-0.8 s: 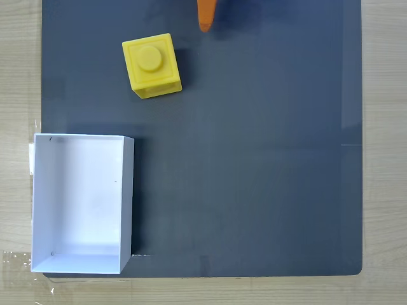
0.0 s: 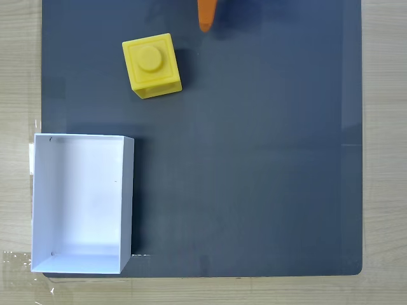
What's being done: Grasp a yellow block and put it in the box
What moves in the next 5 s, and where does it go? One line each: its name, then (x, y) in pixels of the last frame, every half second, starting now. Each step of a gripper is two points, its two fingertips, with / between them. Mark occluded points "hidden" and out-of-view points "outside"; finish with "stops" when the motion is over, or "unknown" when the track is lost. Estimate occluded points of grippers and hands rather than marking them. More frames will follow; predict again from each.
yellow block: (153, 66) (153, 66) (153, 66) (153, 66) (153, 66) (153, 66) (153, 66) (153, 66) (165, 78) (177, 91) (114, 119)
gripper: (204, 32)/(204, 32) (231, 49)/(231, 49) (239, 86)/(239, 86) (189, 27)/(199, 43) (150, 34)/(170, 100) (157, 35)/(185, 94) (152, 26)/(175, 83) (150, 42)/(173, 96) (148, 53)/(159, 81) (171, 75)/(191, 105) (145, 99)/(150, 120)

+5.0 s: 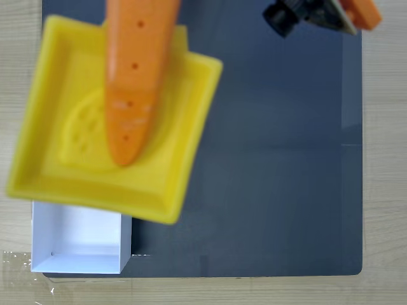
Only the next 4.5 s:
yellow block: (114, 119) (27, 191) (45, 198) (62, 205) (79, 212) (80, 215) stops
gripper: (145, 99)/(150, 120) (43, 170)/(15, 200) (76, 202)/(57, 231) (91, 201)/(76, 230) (88, 200)/(64, 246) (89, 194)/(68, 235) (145, 40)/(144, 40) (212, 22)/(212, 22) (198, 32)/(198, 33) (200, 32)/(200, 33)

